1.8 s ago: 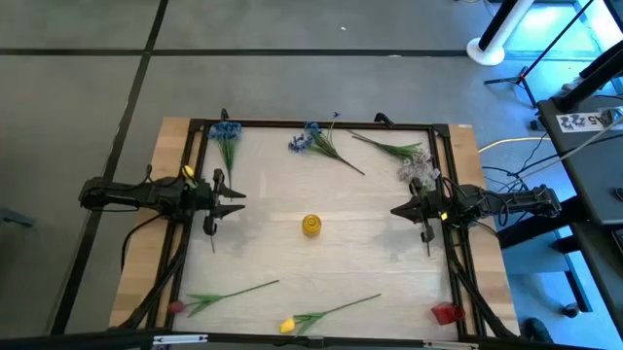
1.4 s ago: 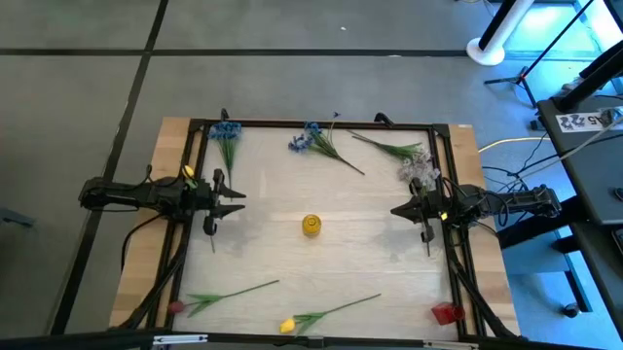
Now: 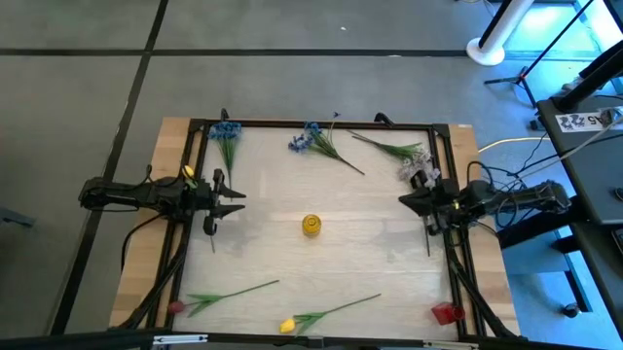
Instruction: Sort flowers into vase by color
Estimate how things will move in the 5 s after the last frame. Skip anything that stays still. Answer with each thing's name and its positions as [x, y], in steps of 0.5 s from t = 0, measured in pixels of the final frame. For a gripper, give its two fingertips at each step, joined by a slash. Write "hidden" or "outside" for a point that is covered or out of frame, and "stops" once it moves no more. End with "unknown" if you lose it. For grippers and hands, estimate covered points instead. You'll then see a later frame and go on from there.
white flower bunch: [422, 190] [422, 190] [422, 190] [422, 190] [422, 190] [421, 190] [421, 191] [421, 191] [376, 168] [335, 168] [314, 185]
robot's right gripper: [397, 199]/[397, 199] [357, 193]/[358, 192] [330, 165]/[339, 153] [319, 152]/[329, 141] [337, 163]/[348, 152] [369, 179]/[380, 166] [412, 194]/[428, 186] [419, 201]/[429, 195] [374, 174]/[376, 172] [330, 177]/[331, 175] [311, 189]/[312, 188]

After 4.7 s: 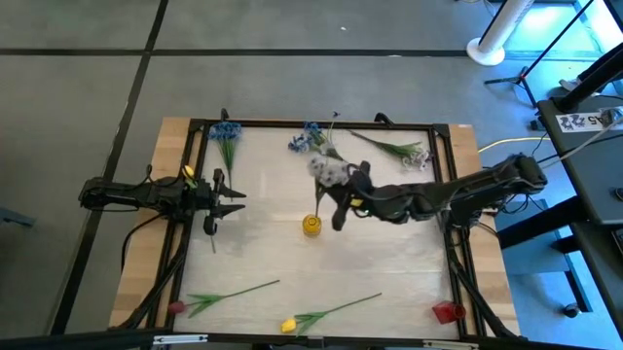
white flower bunch: [326, 177] [307, 190] [297, 199] [291, 200] stops
white flower bunch: [401, 153] [401, 153] [401, 153] [401, 153] [401, 153] [401, 151] [396, 140] [405, 181] [404, 197] [389, 212] [375, 227]
robot's right gripper: [319, 182]/[320, 181] [309, 196]/[311, 192] [324, 209]/[330, 194] [382, 168]/[394, 156] [395, 155]/[405, 149] [398, 156]/[403, 152] [401, 141]/[402, 140] [414, 180]/[414, 180] [413, 196]/[412, 195] [387, 226]/[385, 225] [381, 235]/[370, 224]

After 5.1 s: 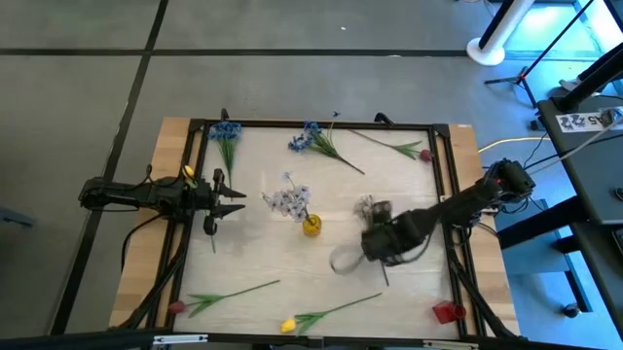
white flower bunch: [372, 229] [374, 229] [372, 229] [356, 221] [340, 206] [338, 226] [350, 240] [336, 216] [322, 197] [316, 201] [312, 211]
robot's right gripper: [378, 240]/[375, 223] [369, 237]/[381, 231] [368, 234]/[375, 231] [357, 227]/[358, 226] [350, 208]/[350, 208] [342, 238]/[342, 238] [349, 248]/[349, 248] [333, 224]/[333, 224] [319, 197]/[319, 197] [315, 205]/[315, 205] [315, 215]/[315, 208]

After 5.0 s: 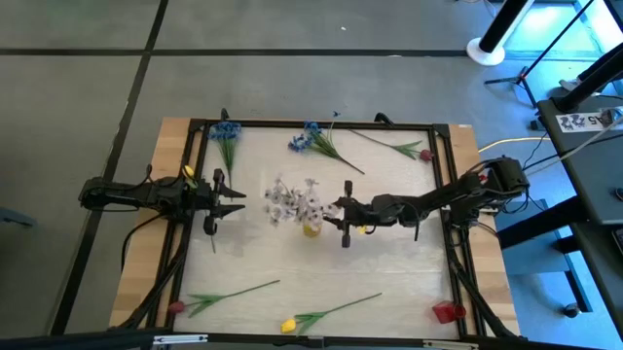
white flower bunch: [312, 211] [317, 224] [318, 224] [318, 224] [318, 224] [316, 223] stops
robot's left gripper: [246, 198]/[245, 206] [246, 198]/[245, 206] [246, 198]/[245, 206] [246, 198]/[245, 206] [246, 198]/[245, 206] [244, 195]/[243, 204] [232, 191]/[230, 201] [211, 224]/[203, 233] [238, 244]/[231, 254] [251, 281]/[245, 291] [257, 266]/[254, 276]
robot's right gripper: [315, 215]/[315, 208] [331, 220]/[332, 202] [368, 150]/[379, 137] [337, 142]/[345, 133] [328, 151]/[335, 142] [331, 153]/[337, 143] [354, 182]/[359, 168] [353, 251]/[355, 234] [341, 295]/[339, 278] [329, 323]/[326, 305] [319, 322]/[315, 305]

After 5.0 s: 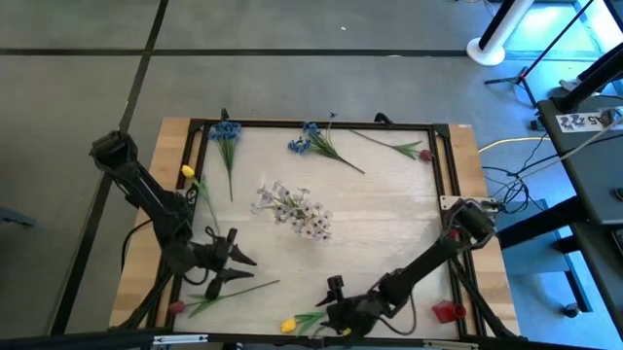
yellow tulip: [316, 316] [316, 315] [329, 305] [341, 294] [336, 295] [314, 295] [332, 223] [343, 190] [334, 189] [326, 196] [337, 201]
robot's left gripper: [257, 266]/[254, 276] [260, 259]/[259, 268] [262, 256]/[261, 265] [263, 255]/[262, 264] [263, 255]/[262, 264] [262, 255]/[261, 265] [248, 237]/[249, 246] [225, 231]/[229, 237] [214, 223]/[220, 228] [217, 206]/[227, 210] [206, 183]/[215, 184]
robot's right gripper: [319, 322]/[315, 305] [325, 309]/[324, 302] [357, 289]/[357, 289] [348, 297]/[347, 281] [340, 291]/[340, 289] [327, 283]/[327, 282] [336, 191]/[336, 191] [337, 189]/[337, 189] [327, 190]/[327, 190] [317, 205]/[318, 196] [326, 207]/[328, 189]

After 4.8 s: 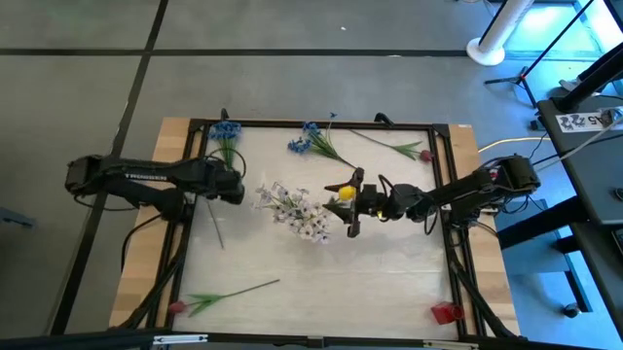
white flower bunch: [311, 223] [311, 223] [311, 223] [311, 223] [311, 223] [312, 222] [316, 220] [316, 218] [316, 213] [312, 205] [311, 197]
yellow tulip: [337, 201] [338, 201] [339, 201] [339, 201] [339, 201] [339, 201] [339, 200] [339, 200] [338, 199] [332, 190] [324, 181]
yellow tulip: [201, 194] [201, 194] [201, 194] [212, 189] [227, 188] [260, 220] [271, 262] [310, 249] [324, 227] [325, 212] [325, 194]
yellow glass vase: [311, 226] [311, 226] [311, 226] [311, 226] [311, 226] [311, 226] [311, 226] [311, 226] hidden hidden [304, 211]
robot's left gripper: [216, 190]/[225, 192] [204, 184]/[212, 185] [199, 190]/[207, 192] [202, 191]/[203, 191] [232, 187]/[233, 187] [253, 243]/[254, 243] [267, 276]/[267, 277] [314, 257]/[314, 258] [325, 229]/[325, 230] [327, 216]/[327, 217] [321, 199]/[322, 199]
robot's right gripper: [322, 204]/[324, 188] [331, 203]/[334, 184] [339, 200]/[342, 180] [347, 197]/[350, 178] [354, 202]/[357, 183] [376, 221]/[376, 199] [379, 229]/[378, 207] stops

